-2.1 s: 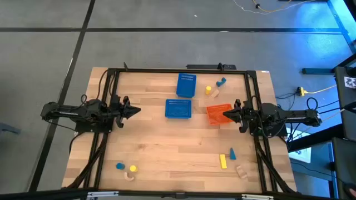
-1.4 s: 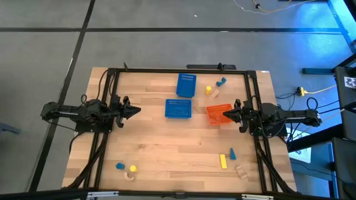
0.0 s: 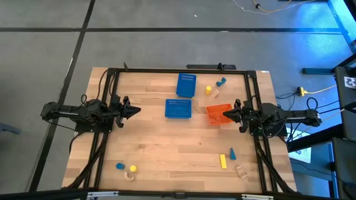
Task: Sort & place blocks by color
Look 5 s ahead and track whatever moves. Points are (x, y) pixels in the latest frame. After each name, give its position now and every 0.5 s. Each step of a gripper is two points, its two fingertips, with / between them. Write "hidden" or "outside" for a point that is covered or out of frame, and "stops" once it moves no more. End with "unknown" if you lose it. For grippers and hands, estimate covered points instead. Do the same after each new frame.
blue cylinder block: (120, 166) (120, 166) (120, 166) (120, 166) (120, 166) (120, 166) hidden hidden hidden (160, 119) (183, 108)
robot's left gripper: (141, 110)/(141, 110) (141, 110)/(141, 110) (141, 110)/(141, 110) (130, 88)/(130, 89) (149, 115)/(148, 119) (125, 153)/(124, 160) (119, 162)/(118, 169) (120, 162)/(119, 169) (124, 157)/(124, 162) (161, 108)/(161, 112) (172, 108)/(172, 112)

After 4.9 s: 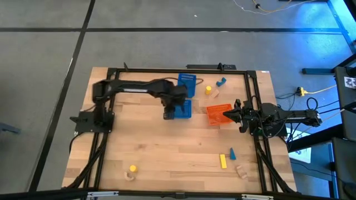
yellow cylinder block: (133, 168) (133, 168) (133, 168) (133, 168) hidden hidden hidden (163, 113) hidden (186, 92) (185, 93)
robot's left gripper: (172, 107)/(172, 111) (175, 107)/(175, 112) (174, 103)/(175, 112) (154, 142)/(153, 153) (134, 164)/(131, 175) (135, 164)/(133, 173) (138, 157)/(137, 161) (172, 87)/(172, 91) (183, 86)/(184, 89) (182, 80)/(184, 90) (167, 124)/(165, 136)

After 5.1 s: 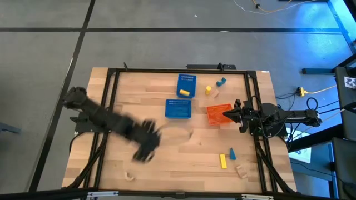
natural wood arch block: (129, 177) hidden hidden hidden (181, 133) (209, 111) hidden (220, 121) stops
robot's left gripper: (155, 139)/(152, 151) (132, 171)/(128, 184) (131, 174)/(128, 184) (136, 169)/(136, 171) (187, 116)/(187, 118) (215, 112)/(215, 114) (220, 107)/(221, 115) (208, 106)/(210, 114) (189, 106)/(192, 114) (158, 96)/(160, 103) (151, 99)/(150, 106)
robot's right gripper: (224, 114)/(223, 114) (224, 114)/(223, 114) (224, 114)/(223, 114) (224, 114)/(223, 114) (224, 114)/(223, 114) (223, 114)/(223, 114) (223, 114)/(223, 114) (223, 114)/(223, 114) (229, 109)/(229, 108) (222, 110)/(222, 108) (224, 151)/(229, 150)

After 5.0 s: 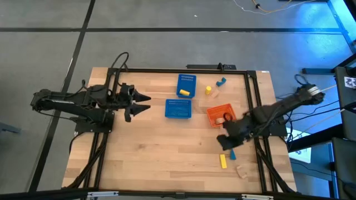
yellow rectangular block: (223, 161) (223, 161) (222, 161) (205, 135) (184, 103) hidden (184, 86) stops
robot's right gripper: (224, 151)/(229, 150) (222, 161)/(228, 160) (219, 160)/(225, 160) (201, 139)/(204, 138) (183, 95)/(186, 94) (185, 85)/(189, 84) (198, 86)/(208, 84) (202, 91)/(213, 90) (205, 88)/(210, 88) (194, 77)/(197, 77) (186, 85)/(192, 84)

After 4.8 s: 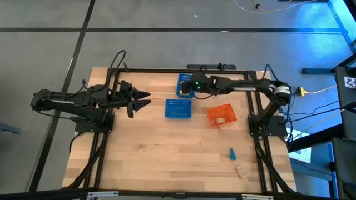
natural wood rectangular block: (215, 93) (215, 93) (215, 93) hidden hidden hidden hidden (228, 117) stops
robot's right gripper: (187, 84)/(191, 84) (190, 84)/(198, 83) (212, 90)/(221, 86) (213, 95)/(221, 93) (214, 96)/(218, 94) (223, 96)/(223, 96) (226, 118)/(226, 118) (219, 111)/(225, 108) (219, 78)/(226, 83) (219, 82)/(225, 87) (222, 83)/(223, 83)

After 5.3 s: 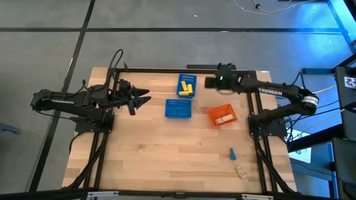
blue triangle block: (233, 154) (233, 154) (233, 154) (233, 154) hidden hidden hidden hidden hidden hidden (182, 109)
robot's right gripper: (210, 83)/(211, 83) (183, 109)/(184, 109) (180, 107)/(183, 107) (187, 115)/(192, 112) (228, 152)/(235, 150) (230, 155)/(238, 154) (230, 157)/(237, 157) (210, 138)/(212, 138) (184, 110)/(187, 110) (179, 109)/(187, 107) (221, 161)/(226, 151)

